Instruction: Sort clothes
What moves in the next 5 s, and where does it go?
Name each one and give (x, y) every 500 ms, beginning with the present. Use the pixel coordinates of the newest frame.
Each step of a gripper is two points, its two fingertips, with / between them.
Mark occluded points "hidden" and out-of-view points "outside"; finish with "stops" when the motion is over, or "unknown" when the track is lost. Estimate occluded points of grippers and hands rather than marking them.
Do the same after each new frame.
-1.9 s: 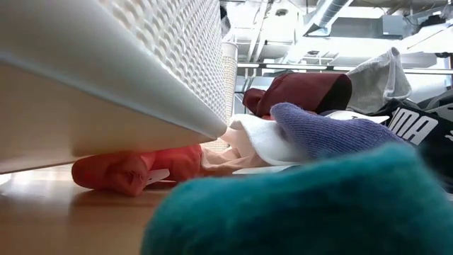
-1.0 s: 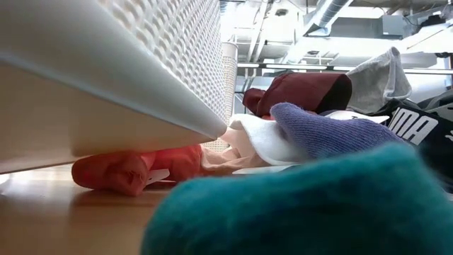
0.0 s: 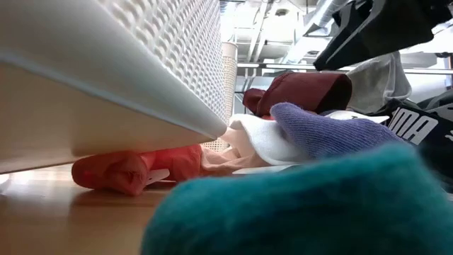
maroon underwear: (300, 97) (296, 108) (296, 99) (298, 84) (308, 71) (313, 88) (313, 88) (311, 74) (323, 28) (325, 7) (338, 5)
robot's left gripper: (175, 77)/(175, 75) (184, 51)/(185, 48) (198, 7)/outside outside outside outside outside outside outside outside outside
robot's right gripper: (329, 67)/(317, 67) (312, 122)/(305, 118) (307, 118)/(307, 118) (314, 38)/(314, 38) outside outside (350, 67)/(320, 70) (308, 33)/(307, 33) outside outside outside

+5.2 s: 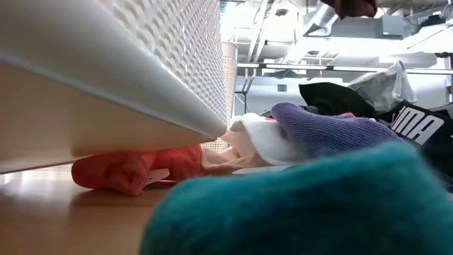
maroon underwear: (350, 4) (336, 10) hidden hidden hidden hidden hidden hidden hidden hidden hidden
white woven plastic basket: (106, 74) (106, 74) (106, 74) (106, 74) (106, 74) (106, 74) (106, 74) (106, 74) (107, 77) (110, 86) (101, 76)
robot's left gripper: outside outside outside outside outside outside outside outside outside (118, 25)/(64, 2) outside
robot's right gripper: outside outside outside outside outside outside outside outside outside/(410, 1) (375, 90)/(353, 84) (340, 130)/(326, 121)

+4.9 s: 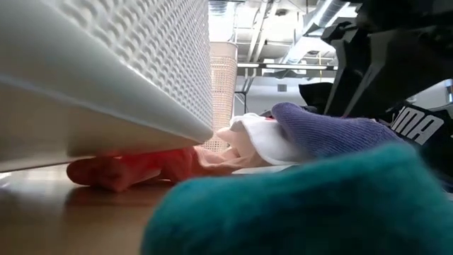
purple sock: (338, 136) (338, 136) (340, 101) (343, 65) hidden hidden hidden hidden hidden hidden (272, 3)
robot's right gripper: (346, 125)/(329, 116) (342, 161)/(339, 159) (347, 56)/(347, 57) outside outside outside outside outside outside outside outside

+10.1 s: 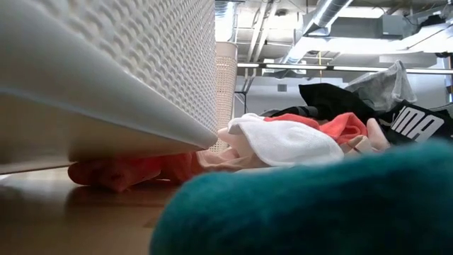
light grey garment: (381, 90) (381, 90) (381, 90) (381, 90) (381, 90) (381, 90) (381, 90) (381, 90) (380, 89) (368, 77) (336, 49)
robot's right gripper: outside outside outside outside outside (375, 30)/(373, 32) (368, 68)/(368, 70) (366, 91)/(367, 92) (363, 93)/(363, 93) (360, 67)/(360, 67) (347, 13)/(347, 13)

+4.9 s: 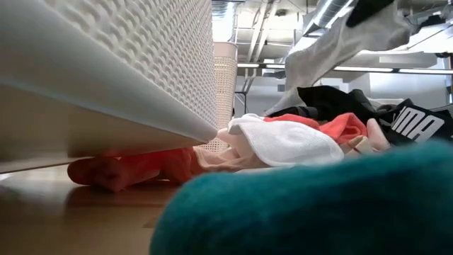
light grey garment: (338, 51) (324, 42) (311, 32) (290, 23) hidden (302, 4) hidden hidden (217, 11) hidden hidden
robot's left gripper: outside outside outside outside outside outside outside outside outside (196, 19)/(196, 19) (183, 61)/(183, 61)
robot's right gripper: (349, 22)/(349, 22) outside outside outside outside outside outside outside outside outside outside

